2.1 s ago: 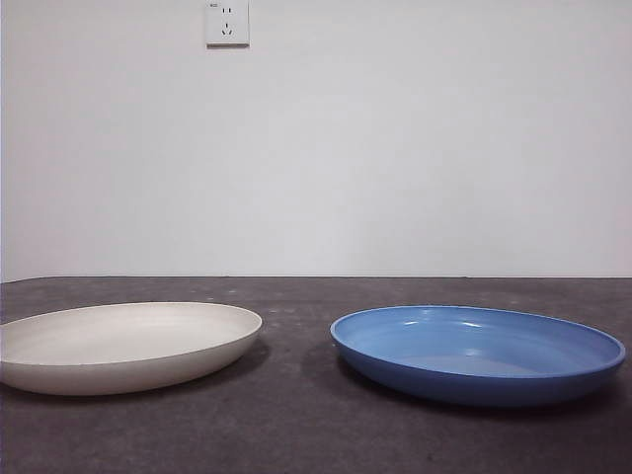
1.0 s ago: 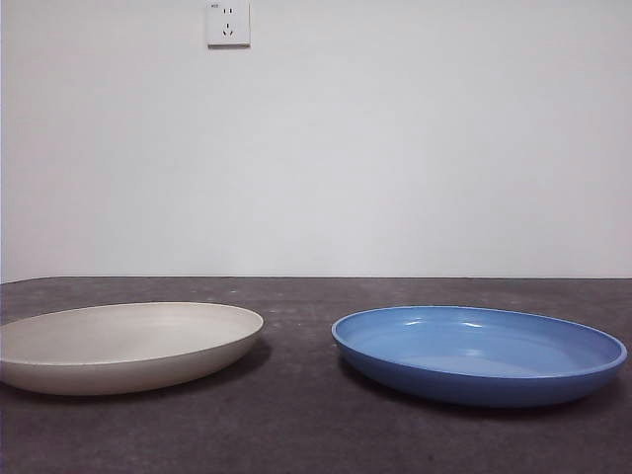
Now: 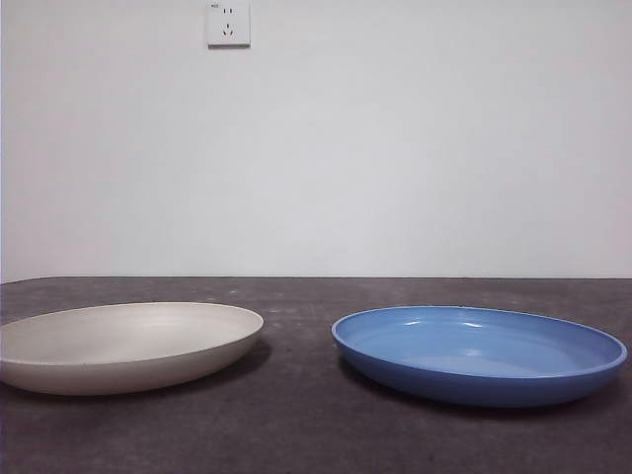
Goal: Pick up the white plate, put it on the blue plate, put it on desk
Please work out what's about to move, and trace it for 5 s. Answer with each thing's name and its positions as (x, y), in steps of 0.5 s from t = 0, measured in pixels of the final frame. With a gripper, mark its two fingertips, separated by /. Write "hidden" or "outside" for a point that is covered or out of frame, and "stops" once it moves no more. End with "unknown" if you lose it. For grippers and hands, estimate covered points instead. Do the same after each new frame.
white plate: (123, 348) (123, 348) (123, 348) (123, 348) (123, 348) (123, 348) (123, 348) (123, 348) (124, 347) (134, 326) (201, 248)
left gripper: outside outside (78, 87)/(0, 129) (68, 196)/(0, 235) (76, 250)/(0, 287) (74, 278)/(0, 312) (61, 307)/(0, 338) (44, 321)/(0, 349) (22, 337)/(0, 355) (25, 326)/(9, 331) (98, 235)/(74, 241)

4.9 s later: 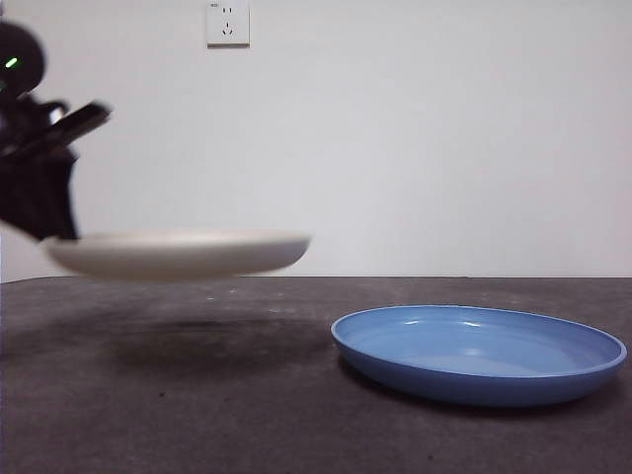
white plate: (177, 255) (298, 219) (426, 263) (462, 305) (481, 322) (483, 324) (473, 335) stops
left gripper: (75, 242)/(49, 246) (189, 207)/(168, 220) (306, 246)/(288, 256) (339, 286)/(320, 288) (354, 303)/(334, 300) (364, 297)/(336, 299) (400, 255)/(325, 289) (394, 142)/(312, 189) (351, 0)/(270, 29) outside outside

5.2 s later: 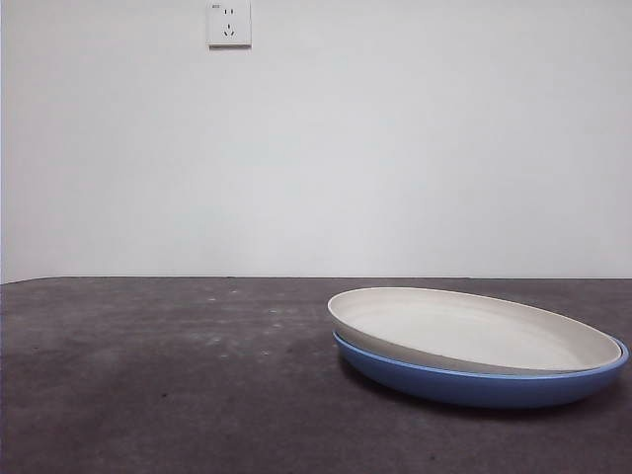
white plate: (473, 336) (473, 336) (473, 336) (473, 336) (473, 336) (468, 335) (452, 329) (401, 299) (330, 258) (299, 311) (300, 335)
blue plate: (478, 355) (478, 355) (478, 355) (478, 355) (478, 355) (473, 355) (458, 348) (406, 317) (334, 275) (304, 328) (305, 353)
right gripper: outside outside outside (512, 178)/(622, 245) (502, 263)/(605, 319) (527, 315)/(588, 333) (549, 337)/(583, 333) (506, 308)/(537, 305) (436, 260)/(464, 257) (411, 315)/(436, 311) (397, 312)/(454, 330)

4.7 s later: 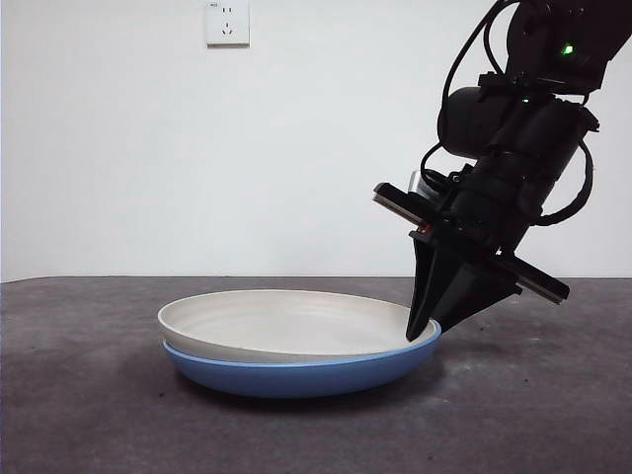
right gripper: (410, 340)/(434, 334) (389, 294)/(467, 328) (440, 126)/(542, 182) outside outside outside outside outside outside outside outside

